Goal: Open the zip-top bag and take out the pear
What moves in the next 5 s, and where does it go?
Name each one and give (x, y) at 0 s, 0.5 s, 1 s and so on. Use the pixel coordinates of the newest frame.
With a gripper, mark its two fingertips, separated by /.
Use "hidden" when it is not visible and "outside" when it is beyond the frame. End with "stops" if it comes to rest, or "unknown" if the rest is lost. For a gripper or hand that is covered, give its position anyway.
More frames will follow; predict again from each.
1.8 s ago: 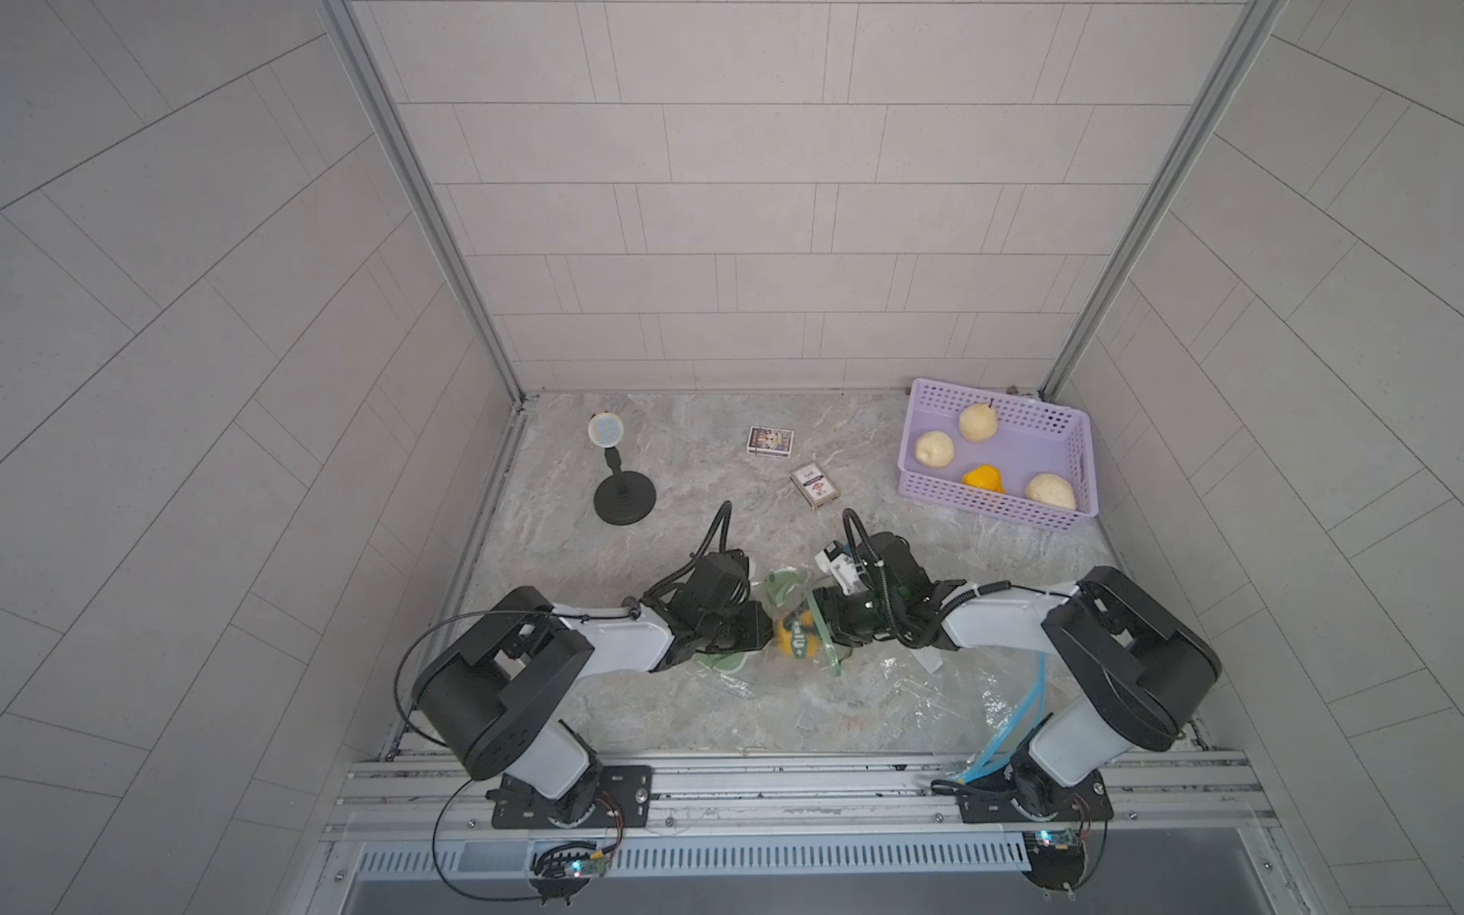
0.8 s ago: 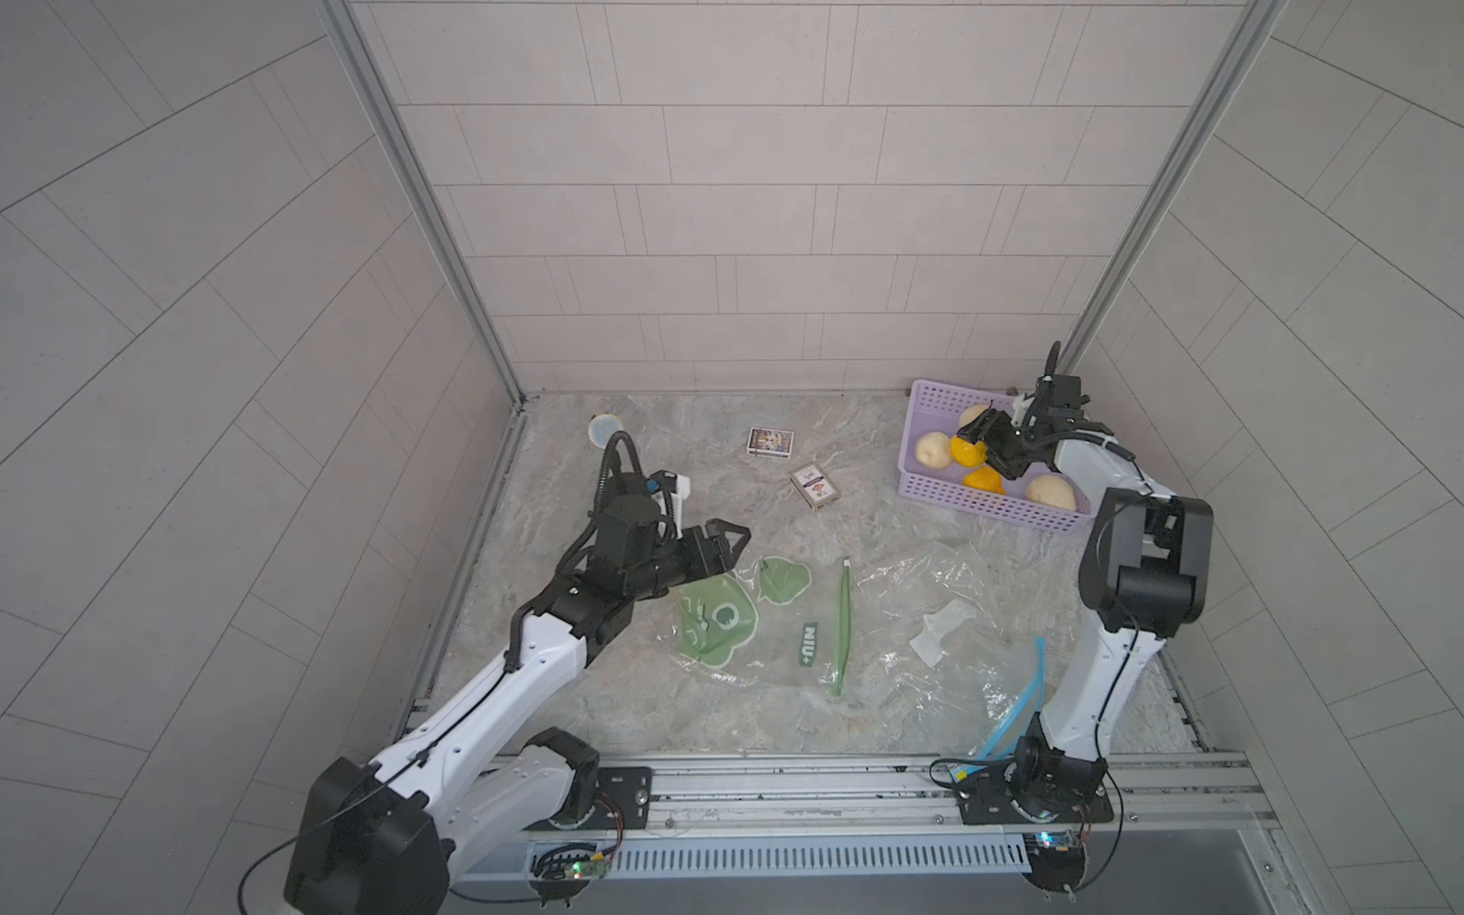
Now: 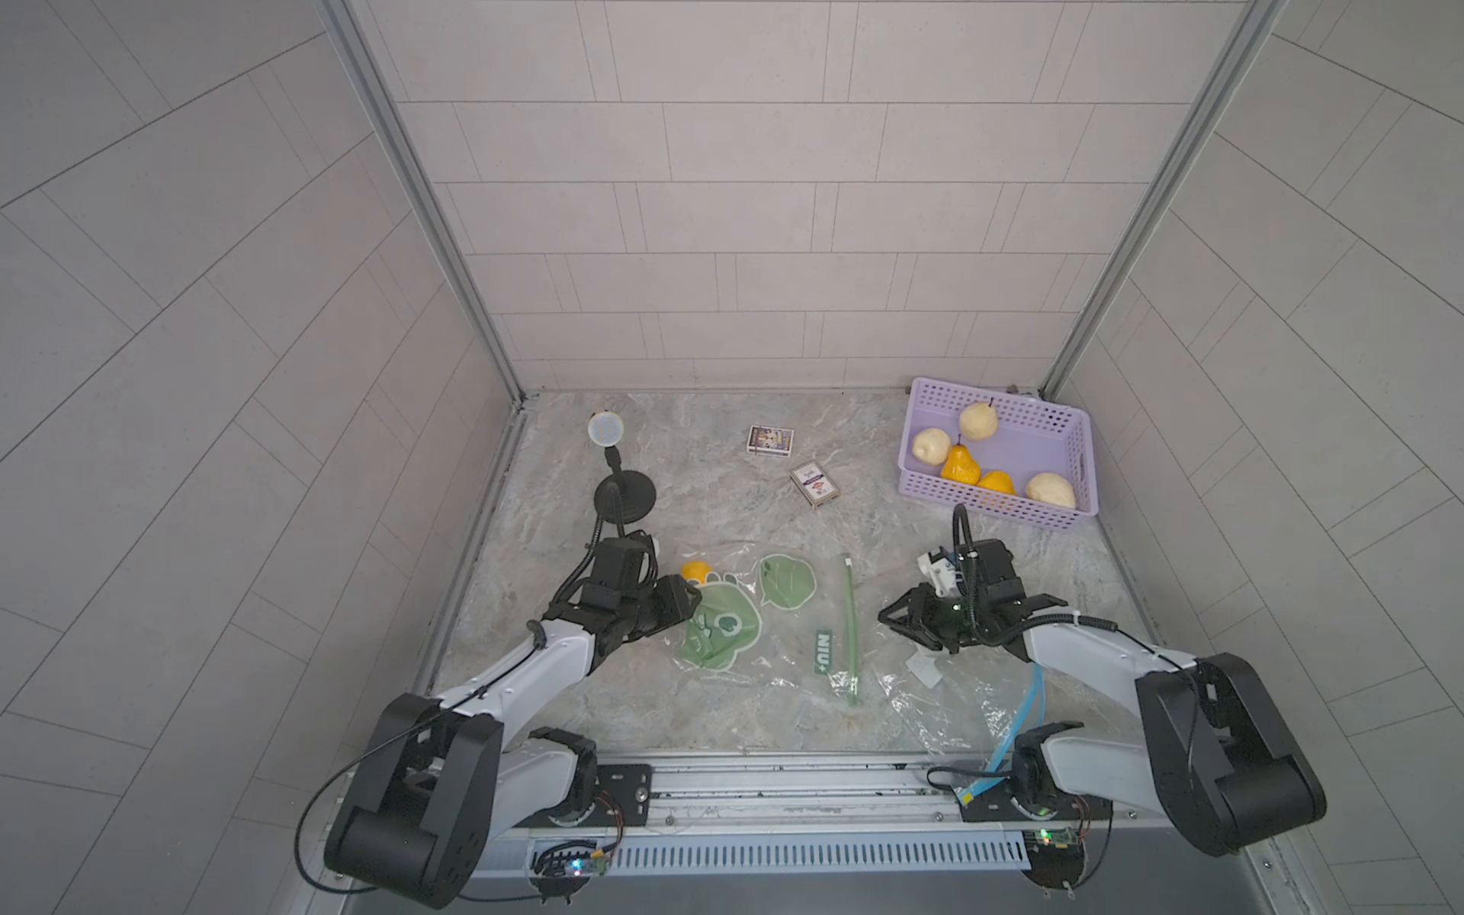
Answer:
clear zip-top bag with green print: (769, 620) (769, 620) (769, 620) (769, 620) (775, 620) (792, 616) (806, 594) (816, 573) (818, 559) (821, 587) (810, 622)
yellow pear: (695, 574) (695, 574) (695, 574) (696, 574) (707, 572) (737, 560) (751, 547) (766, 540) (776, 542) (803, 588) (791, 621)
left gripper: (702, 595)/(698, 602) (697, 597)/(694, 605) (695, 597)/(693, 606) (696, 597)/(693, 606) (706, 592)/(702, 601) (747, 566)/(742, 573) (774, 539)/(771, 546) (791, 518)/(789, 525) (801, 504)/(799, 511) (785, 539)/(782, 546) (769, 578)/(765, 587)
right gripper: (878, 613)/(883, 620) (852, 621)/(856, 628) (866, 617)/(869, 624) (850, 629)/(855, 636) (826, 628)/(831, 636) (818, 618)/(825, 631) (814, 596)/(821, 607) (816, 578)/(823, 591) (820, 569)/(829, 588) (816, 573)/(832, 603) (811, 602)/(840, 632)

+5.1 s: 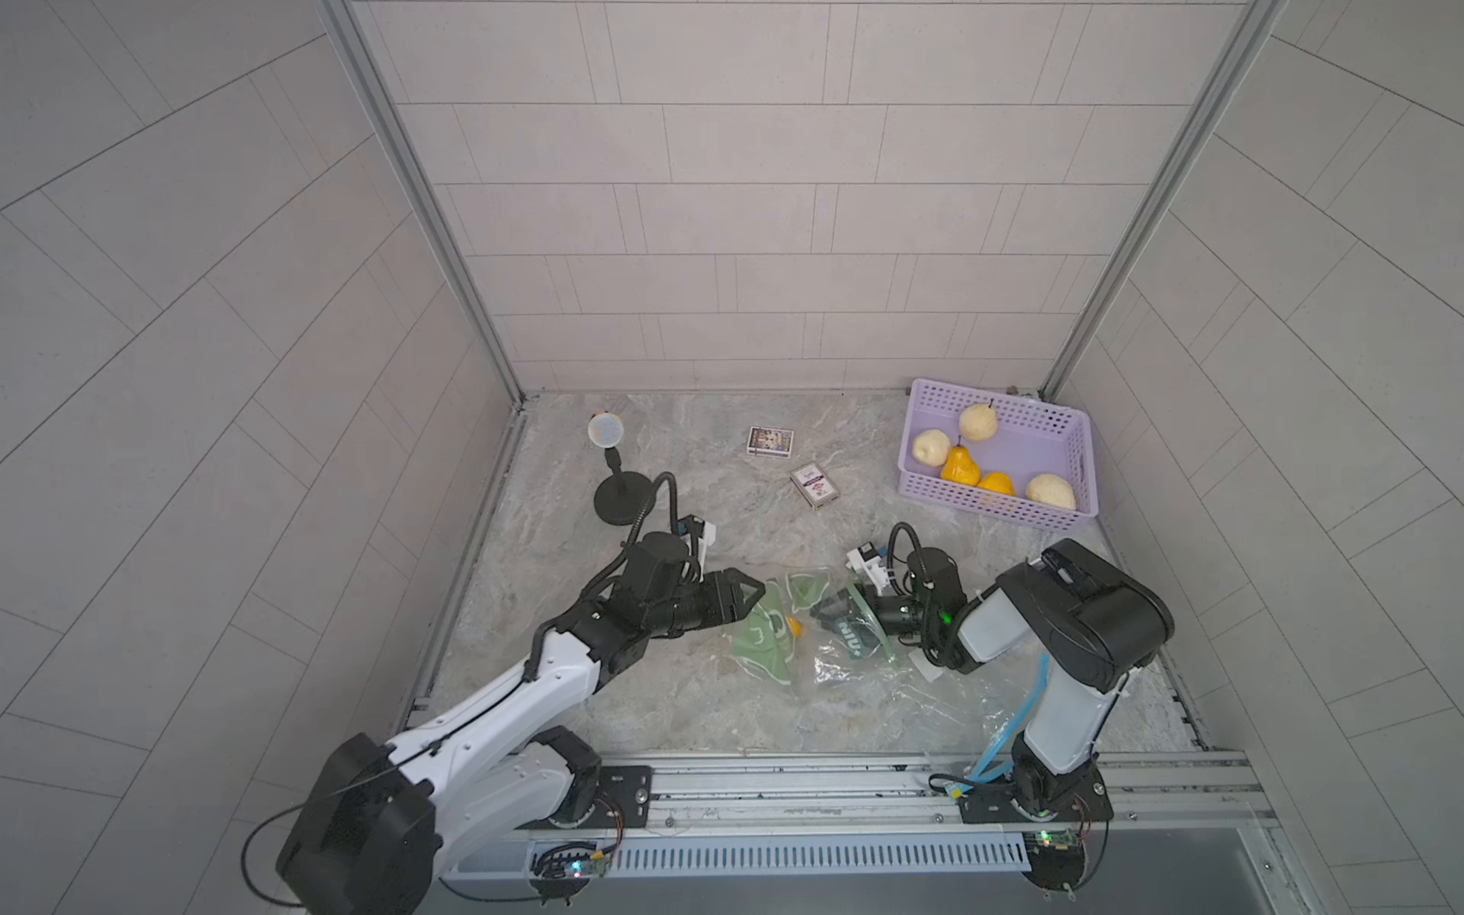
yellow pear: (787, 627) (782, 625) (789, 623) (806, 614) (822, 607) (834, 615) (843, 625) (859, 624) (875, 621) (871, 617) (862, 612)
left gripper: (766, 586)/(762, 595) (756, 573)/(743, 603) (758, 614)/(753, 632) (781, 611)/(775, 629) (798, 607)/(792, 624) (786, 598)/(781, 612) (777, 588)/(772, 602) (775, 586)/(771, 599) (777, 586)/(772, 599) (785, 589)/(780, 601) (796, 593)/(791, 605)
right gripper: (810, 608)/(842, 638) (806, 613)/(843, 641) (811, 609)/(843, 638) (819, 592)/(840, 627) (825, 583)/(838, 619) (837, 598)/(853, 624) (864, 599)/(877, 620) (891, 580)/(912, 605) (904, 595)/(922, 623) (882, 607)/(895, 633) (859, 598)/(874, 623)

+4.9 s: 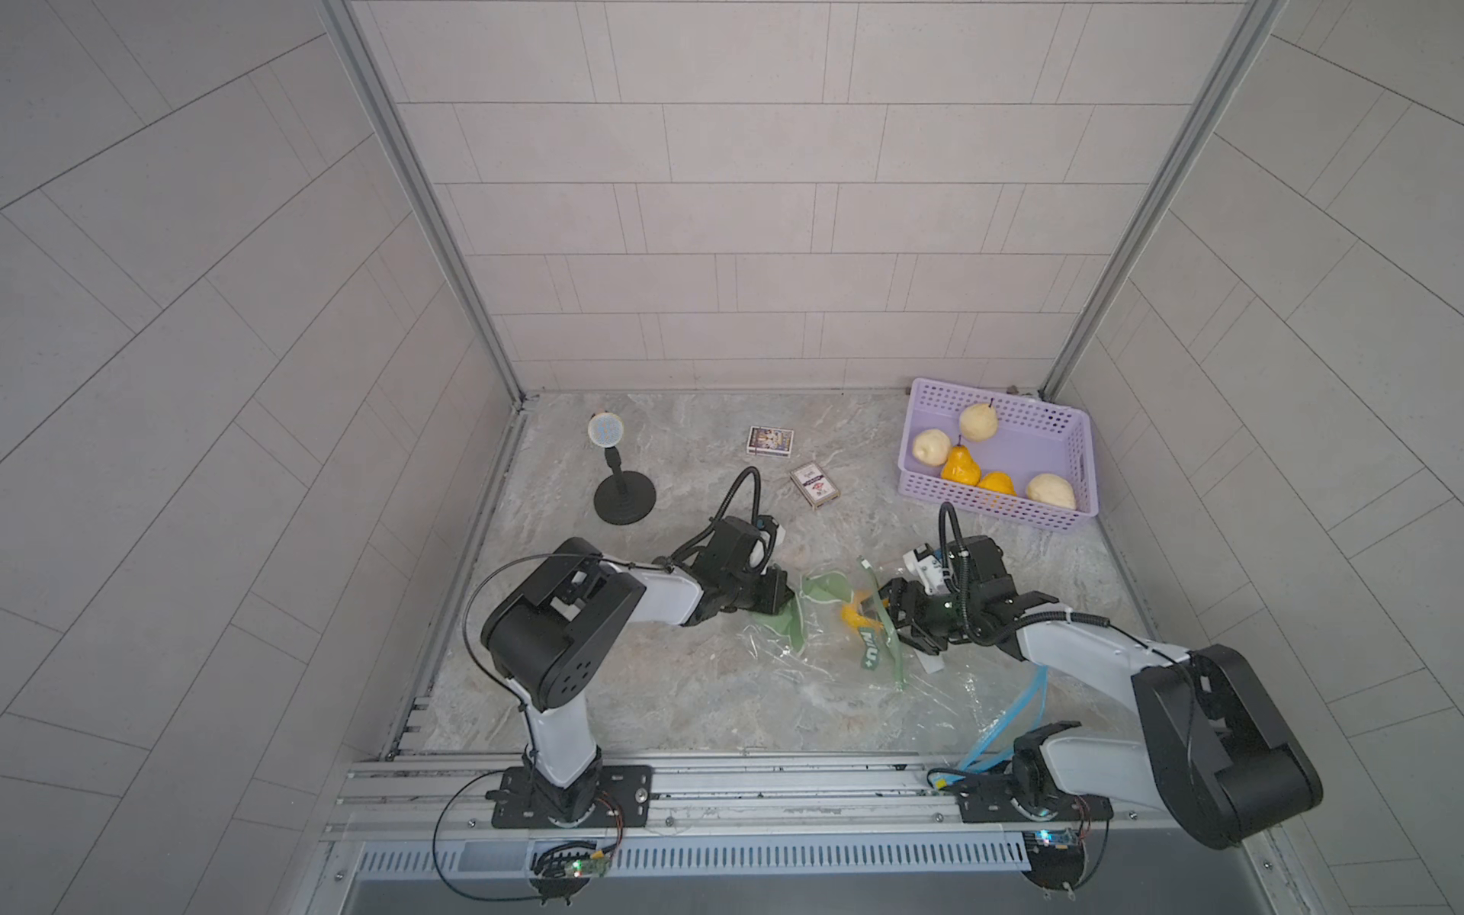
yellow pear: (862, 613) (862, 608) (901, 599) (898, 608) (873, 620) (861, 620) (864, 620) (875, 613) (887, 608) (898, 601) (899, 586)
left gripper: (794, 592)/(789, 604) (801, 595)/(796, 608) (803, 590)/(798, 599) (804, 594)/(799, 602) (851, 588)/(846, 595) (840, 597)/(835, 608) (841, 597)/(837, 608) (847, 597)/(842, 608) stops
right gripper: (860, 599)/(874, 624) (858, 595)/(874, 620) (890, 595)/(906, 615) (887, 605)/(903, 624) (867, 613)/(880, 633) (854, 609)/(863, 629) (855, 603)/(864, 624) (863, 598)/(875, 615) (872, 595)/(885, 612) (883, 591)/(897, 608) (886, 577)/(902, 594)

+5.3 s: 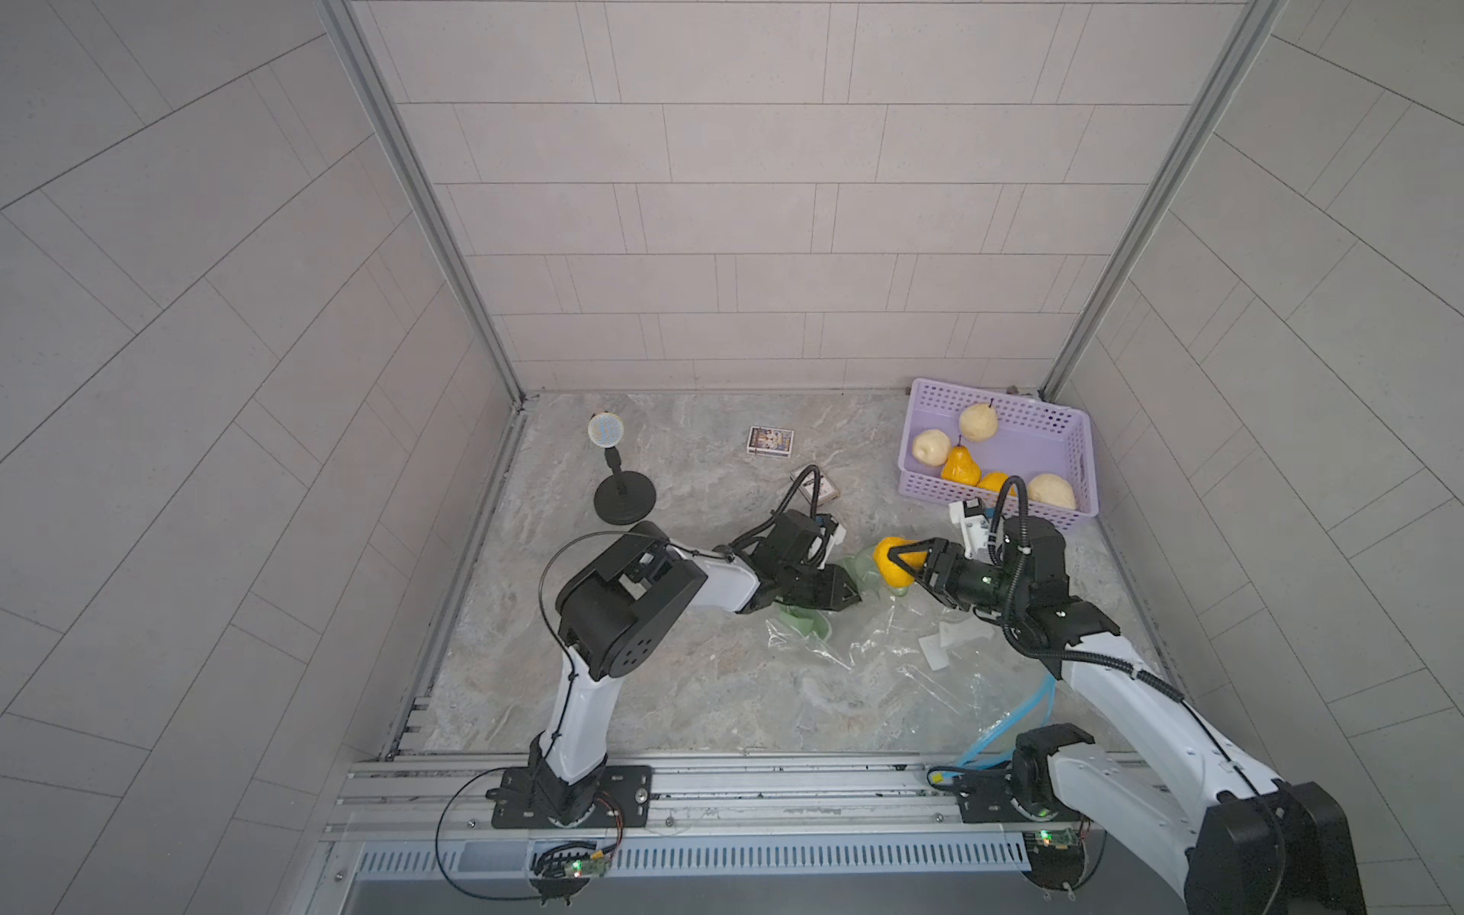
clear zip-top bag with green print: (837, 602) (880, 554) (898, 538) (898, 548) (896, 556) (891, 559) (883, 561) (869, 567) (852, 563) stops
yellow pear: (899, 560) (937, 497) (934, 464) (931, 469) (944, 486) (947, 496) (941, 495) (934, 494) (990, 442) stops
left gripper: (862, 592)/(858, 602) (900, 563)/(895, 572) (918, 550)/(913, 559) (921, 544)/(916, 551) (920, 543)/(915, 550) (915, 550)/(910, 557) (911, 560)/(905, 566) (894, 571)/(888, 577) (882, 571)/(875, 578) (893, 513)/(875, 535) (808, 529)/(791, 576)
right gripper: (887, 551)/(904, 570) (928, 486)/(946, 512) (963, 428)/(973, 468) (962, 409)/(974, 452) (946, 441)/(969, 478) (936, 474)/(965, 506) (930, 475)/(958, 506) (925, 479)/(950, 506) (981, 430)/(1004, 457) (1000, 431)/(1017, 461) (976, 502)/(979, 538)

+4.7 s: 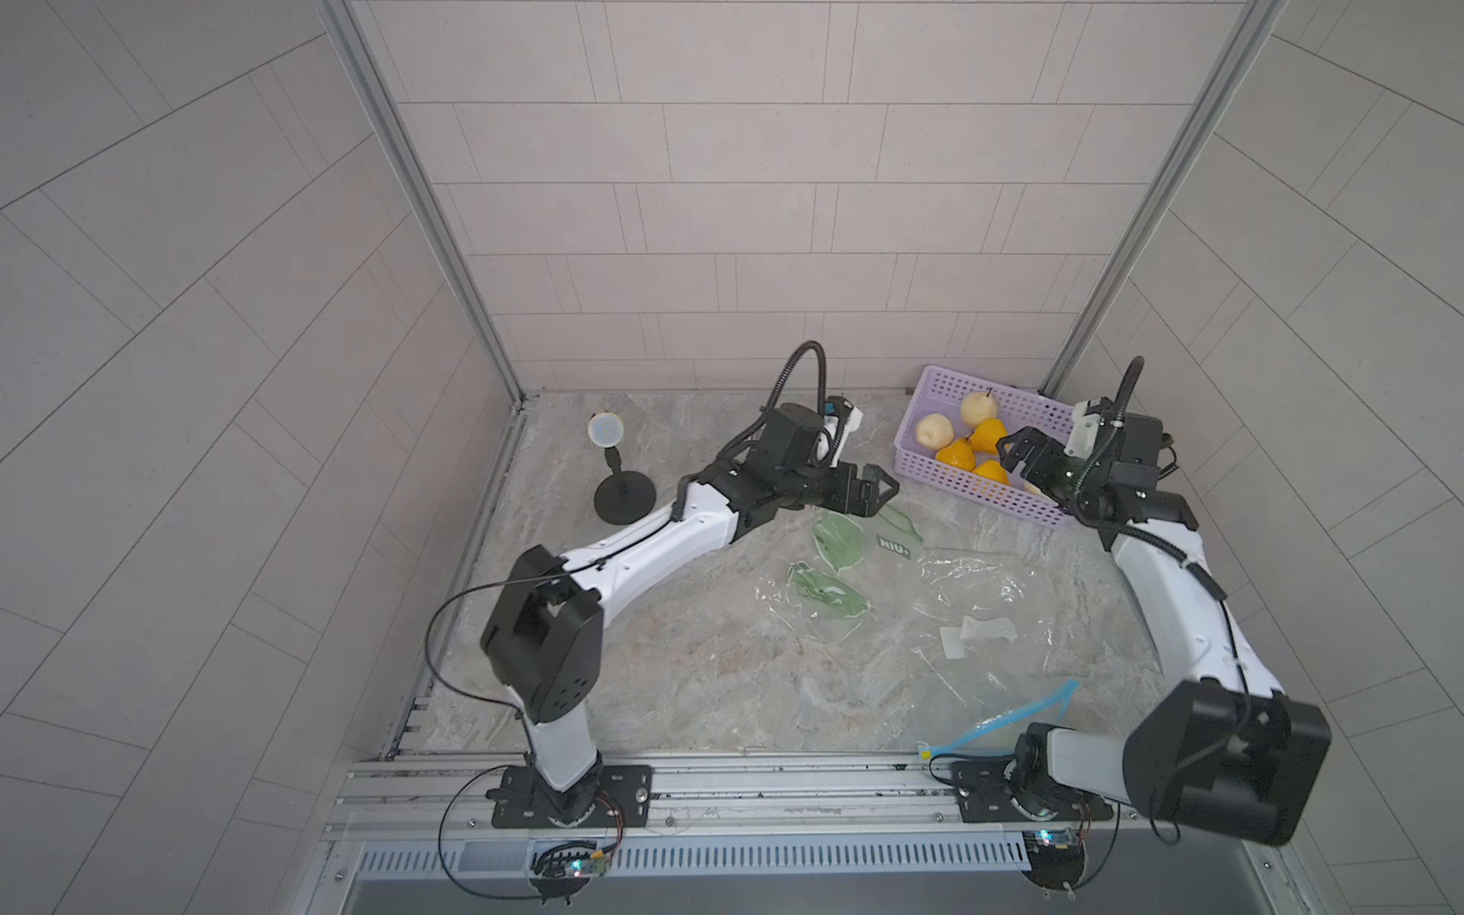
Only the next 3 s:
left gripper: (899, 483)/(876, 512) (748, 560)/(734, 618) (620, 522)/(634, 565) (614, 529)/(630, 573) (615, 516)/(631, 554) stops
right gripper: (1000, 441)/(1013, 474) (961, 542)/(956, 581) (968, 556)/(961, 595) (958, 535)/(953, 570) (956, 518)/(950, 552) stops

